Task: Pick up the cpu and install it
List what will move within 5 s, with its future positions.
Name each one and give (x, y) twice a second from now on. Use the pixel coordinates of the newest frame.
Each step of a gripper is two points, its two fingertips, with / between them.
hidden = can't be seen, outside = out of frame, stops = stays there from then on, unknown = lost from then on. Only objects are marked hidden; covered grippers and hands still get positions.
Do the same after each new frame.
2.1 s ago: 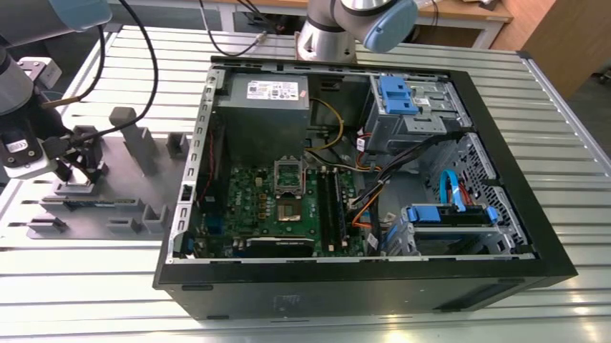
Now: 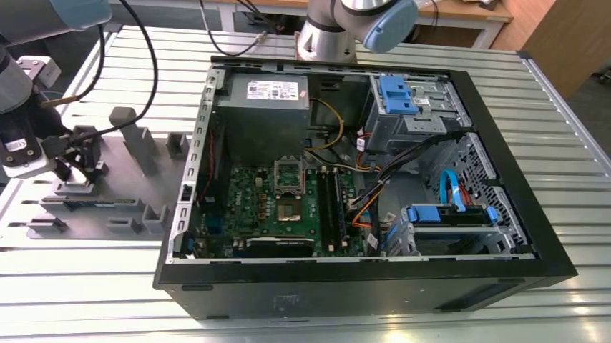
silver square CPU: (79, 177) (75, 173) (72, 170) (69, 166) (68, 165) (67, 164) (65, 161) (61, 157) stops
gripper: (98, 185)/(76, 185) (96, 181)/(73, 181) (92, 177)/(69, 177) (90, 174)/(66, 175) (89, 173)/(65, 173) (88, 173)/(65, 173) (86, 170)/(62, 170) (83, 166)/(58, 166) stops

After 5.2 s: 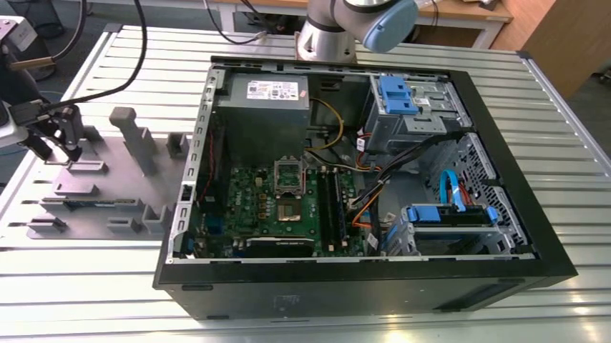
silver square CPU: (60, 156) (60, 156) (58, 154) (57, 152) (55, 150) (53, 148) (52, 146) (50, 144) (47, 142) (44, 140) (42, 137)
gripper: (82, 165)/(57, 165) (81, 165)/(57, 165) (81, 164)/(56, 164) (79, 162)/(54, 162) (77, 160)/(52, 160) (76, 159)/(51, 159) (74, 157)/(49, 157) (72, 154)/(47, 154) (70, 152)/(44, 152) (68, 149)/(42, 149) (66, 147)/(40, 147)

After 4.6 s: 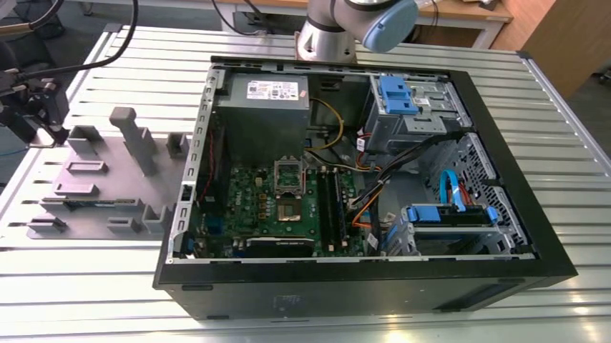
silver square CPU: (44, 139) (42, 137) (41, 136) (41, 135) (40, 134) (40, 134) (38, 132) (35, 129) (31, 124) (27, 119) (25, 116)
gripper: (68, 149)/(41, 149) (66, 147)/(39, 147) (65, 145)/(38, 145) (65, 145)/(38, 145) (65, 144)/(38, 144) (65, 144)/(38, 144) (64, 143)/(37, 143) (61, 139)/(34, 139) (57, 135)/(29, 135) (53, 130)/(24, 130) (50, 126)/(21, 126)

